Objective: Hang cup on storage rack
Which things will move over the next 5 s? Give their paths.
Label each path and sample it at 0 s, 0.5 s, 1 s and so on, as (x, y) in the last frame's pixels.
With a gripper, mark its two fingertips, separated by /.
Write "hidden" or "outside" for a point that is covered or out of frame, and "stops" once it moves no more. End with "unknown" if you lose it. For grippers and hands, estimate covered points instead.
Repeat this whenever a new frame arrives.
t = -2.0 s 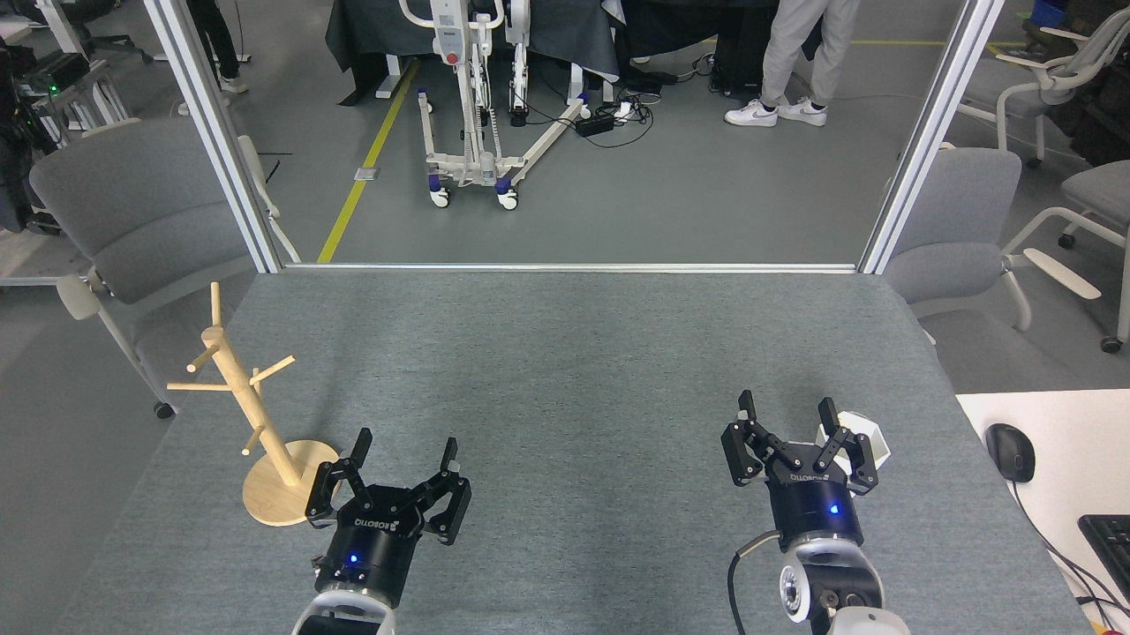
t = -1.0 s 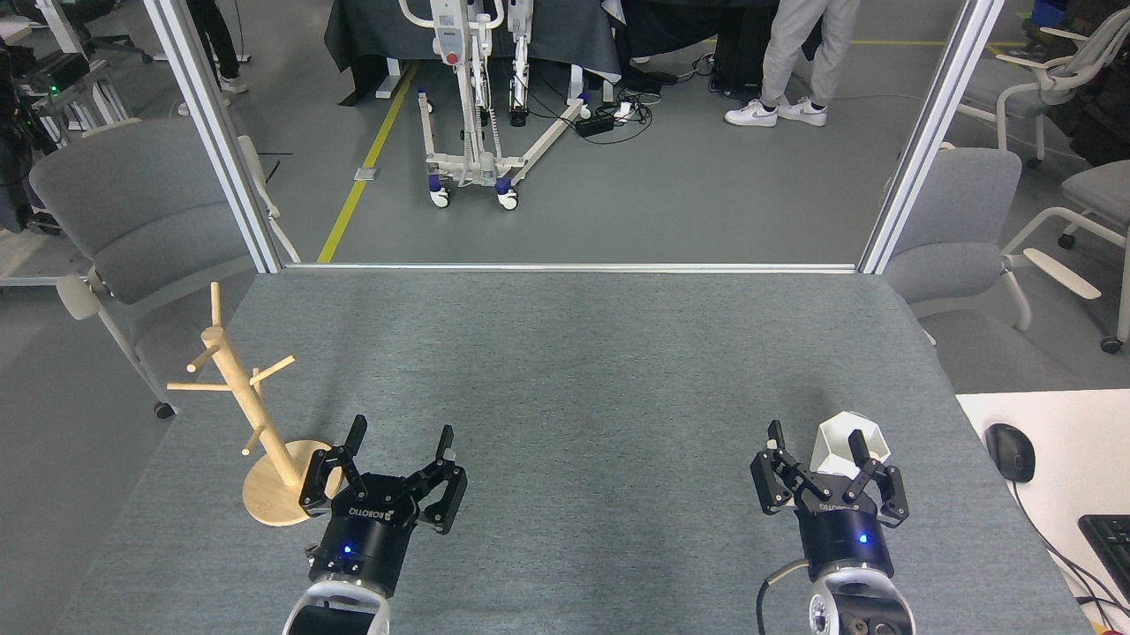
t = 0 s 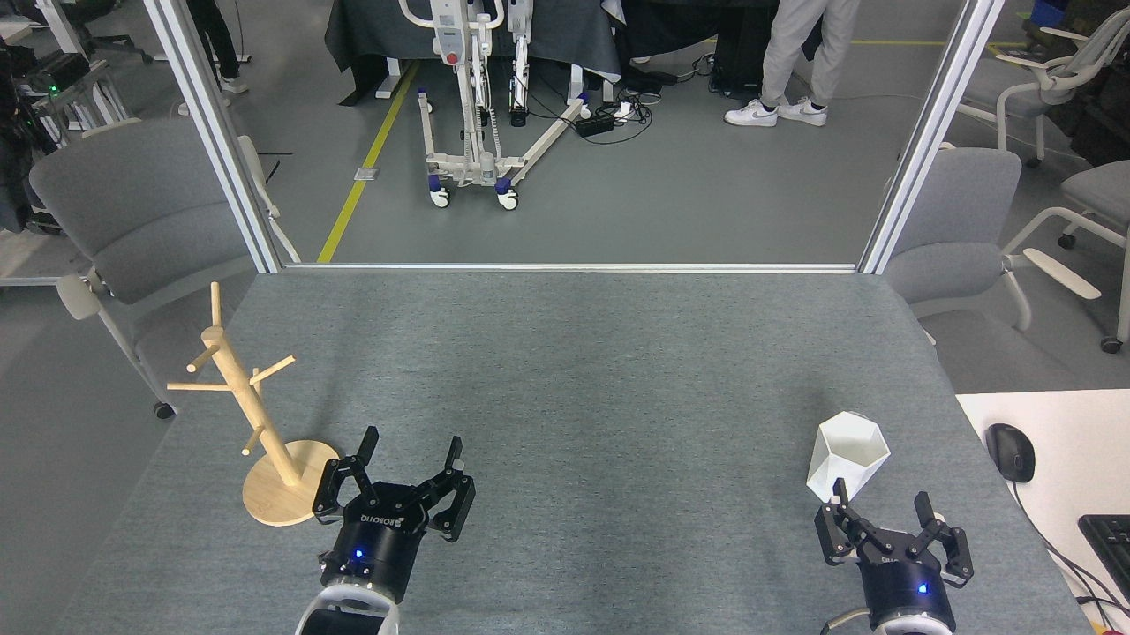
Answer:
robot's right gripper: (920, 498)/(844, 486) (920, 492)/(845, 482) (904, 478)/(831, 470) (901, 468)/(829, 459) (898, 462)/(827, 454) (898, 466)/(826, 457) (894, 459)/(823, 451) (889, 451)/(820, 443) (883, 441)/(814, 435) (881, 439)/(813, 434) (852, 431)/(828, 429)

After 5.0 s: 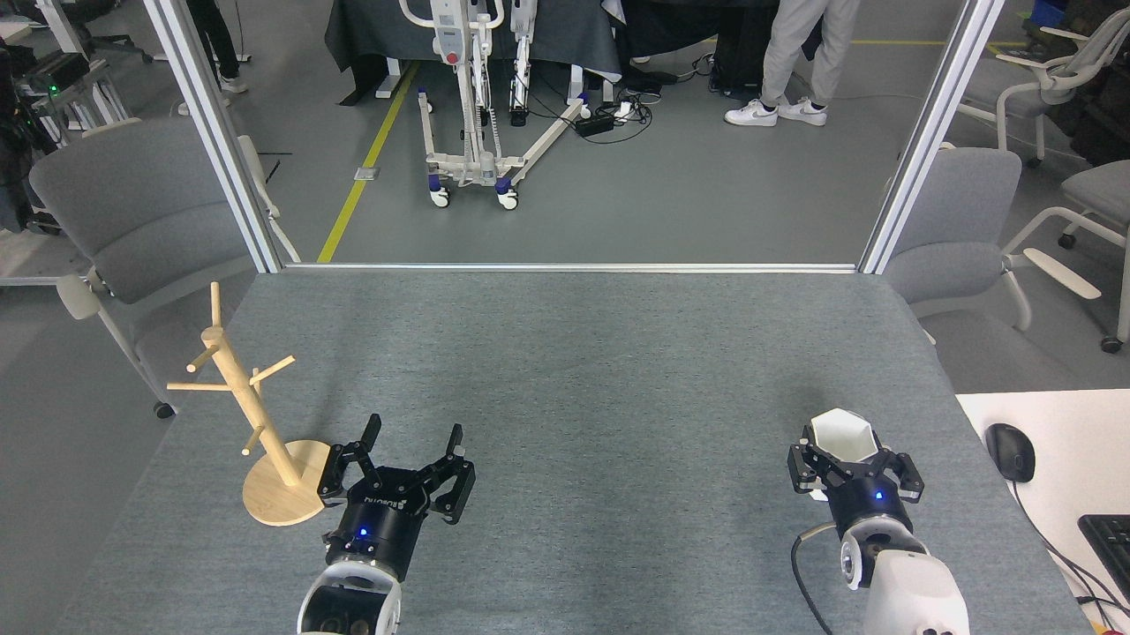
white hexagonal cup: (839, 455) (826, 453) (859, 405) (855, 350) (744, 332) (712, 351) (661, 389) (637, 398) (633, 390) (628, 393) (625, 398)
robot's left gripper: (385, 415)/(459, 425) (384, 410)/(458, 419) (383, 411)/(458, 421) (476, 444)/(546, 477) (614, 438)/(677, 497) (620, 414)/(681, 467) (626, 379)/(686, 432) (625, 401)/(677, 450) (620, 392)/(672, 436) (622, 377)/(658, 407) (643, 403)/(643, 403)
robot's right gripper: (850, 431)/(828, 429) (830, 430)/(815, 430) (867, 379)/(853, 378) (866, 326)/(857, 325) (761, 308)/(751, 305) (725, 329)/(716, 325) (665, 372)/(656, 370) (641, 374)/(633, 373) (637, 369)/(629, 367) (635, 376)/(627, 374) (638, 380)/(626, 378)

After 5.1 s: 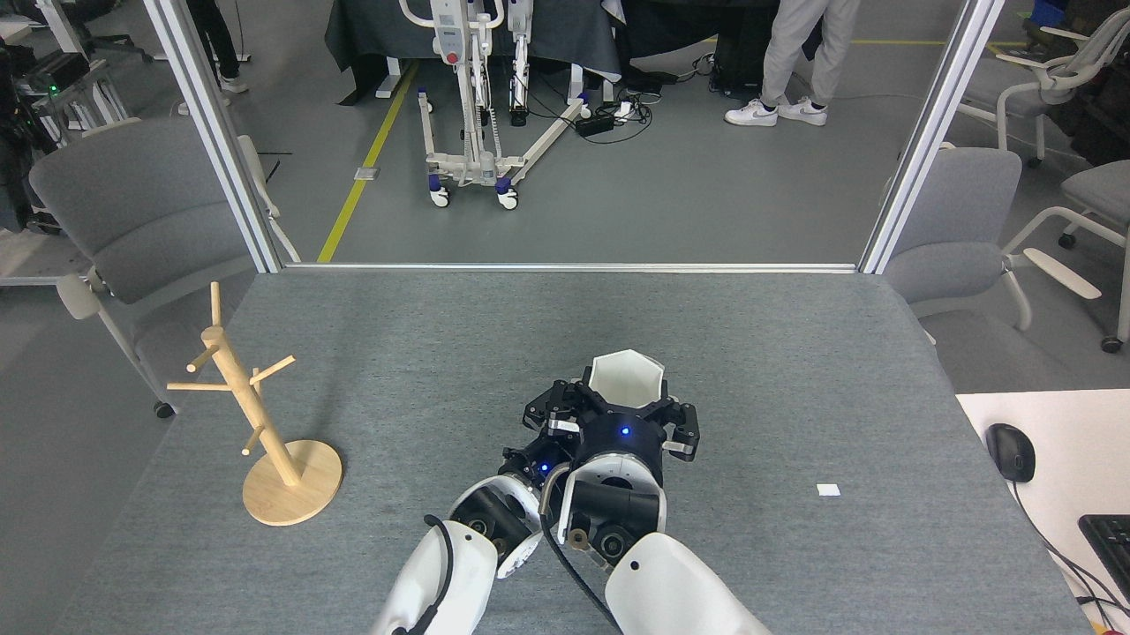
white hexagonal cup: (625, 399) (614, 441) (524, 460) (327, 505) (130, 508) (84, 460) (117, 425) (141, 422) (170, 428) (197, 433) (206, 434)
robot's left gripper: (641, 407)/(641, 407) (629, 442)/(629, 442) (537, 455)/(537, 455) (342, 490)/(342, 490) (156, 495)/(156, 495) (105, 448)/(105, 448) (136, 407)/(136, 407) (155, 407)/(155, 407) (181, 413)/(181, 413) (170, 421)/(240, 437) (177, 429)/(257, 445)
robot's right gripper: (647, 382)/(616, 376) (673, 376)/(593, 362) (762, 275)/(678, 261) (873, 381)/(798, 376) (884, 455)/(807, 452) (886, 456)/(809, 452) (884, 442)/(808, 438) (859, 415)/(784, 415) (850, 396)/(775, 396) (851, 392)/(776, 392) (846, 387)/(771, 387)

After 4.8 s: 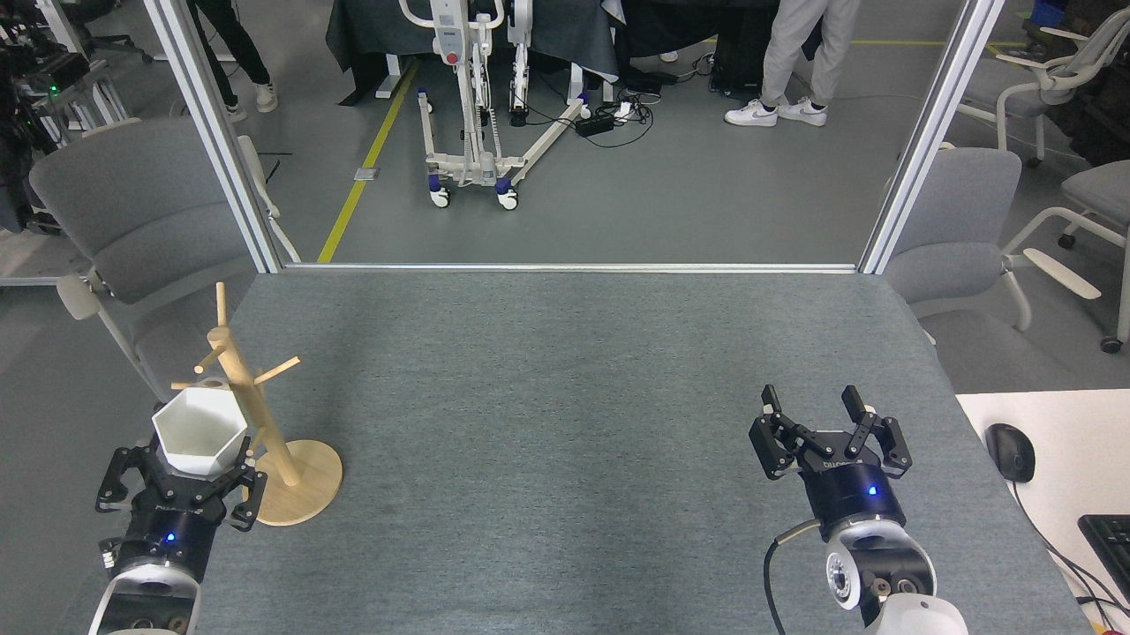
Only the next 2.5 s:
robot's left gripper: (169, 422)/(250, 439) (186, 440)/(264, 455) (234, 471)/(307, 485) (381, 477)/(447, 497) (488, 397)/(556, 422) (443, 394)/(513, 400)
robot's right gripper: (848, 391)/(773, 391) (846, 388)/(771, 388) (843, 391)/(769, 391) (846, 390)/(772, 391) (817, 419)/(744, 423) (812, 425)/(739, 429)

